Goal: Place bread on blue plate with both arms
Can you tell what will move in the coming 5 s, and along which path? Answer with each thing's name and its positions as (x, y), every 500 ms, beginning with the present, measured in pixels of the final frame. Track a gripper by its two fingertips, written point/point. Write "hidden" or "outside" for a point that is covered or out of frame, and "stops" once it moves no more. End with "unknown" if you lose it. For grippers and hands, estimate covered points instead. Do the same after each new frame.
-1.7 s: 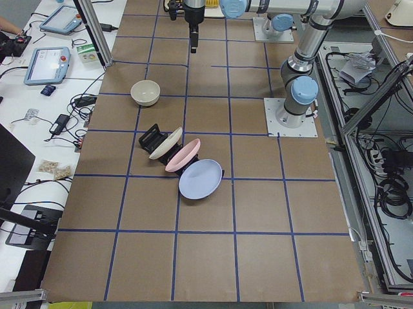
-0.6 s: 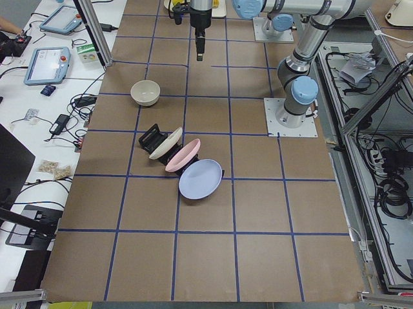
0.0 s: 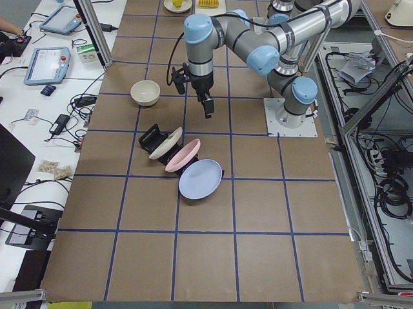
blue plate: (201, 179) (201, 179) (201, 179) (201, 179) (201, 179) (201, 179) (201, 179) (202, 178) (205, 174) (209, 169) (219, 145)
robot's left gripper: (208, 114)/(201, 99) (217, 163)/(209, 146) (218, 187)/(211, 168) (217, 193)/(210, 174) (215, 198)/(209, 180) (215, 196)/(210, 183) (214, 195)/(210, 185) (212, 191)/(212, 190) (212, 190)/(212, 190) (213, 184)/(213, 184) (226, 163)/(226, 163)
robot's right gripper: outside outside outside outside outside (205, 2)/outside (206, 6)/outside (207, 10)/(208, 3) (207, 10)/(209, 4) (208, 6)/(208, 4) outside

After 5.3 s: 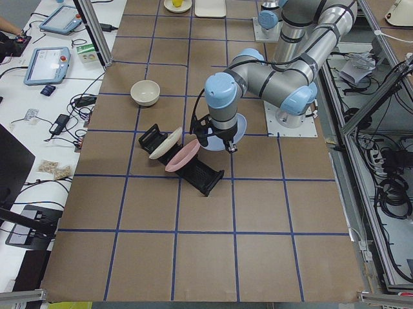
blue plate: (224, 132) (202, 90) (193, 68) (192, 58) (193, 53) (198, 56) (199, 59) (198, 62) stops
yellow ridged bread: hidden hidden hidden hidden (203, 7) (202, 10) (200, 14) (197, 18) (195, 25) (196, 35) (197, 48)
robot's left gripper: (226, 144)/(226, 144) (201, 105)/(201, 105) (186, 73)/(186, 73) (187, 69)/(187, 69) (196, 66)/(196, 66) (201, 70)/(201, 70) (199, 72)/(199, 72) (199, 74)/(199, 74) (193, 79)/(191, 66) (189, 80)/(188, 66) (197, 63)/(196, 50)
robot's right gripper: outside outside (204, 3)/(204, 2) (203, 10)/(203, 9) (203, 15)/(203, 14) (203, 16)/(203, 15) (200, 19)/(200, 18) (196, 25)/(196, 24) (196, 31)/(196, 29) (193, 45)/(193, 44) (196, 57)/(196, 56)

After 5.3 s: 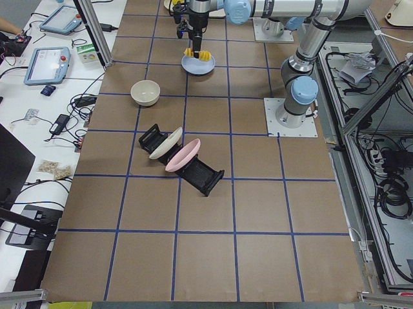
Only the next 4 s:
robot's left gripper: (195, 57)/(195, 44) (190, 50)/(190, 37) (194, 50)/(194, 36) stops
robot's right gripper: (198, 60)/(198, 59) (199, 64)/(199, 63) (198, 66)/(199, 60) (194, 58)/(196, 48) (190, 35)/(191, 26) (192, 8)/outside (200, 0)/outside outside outside

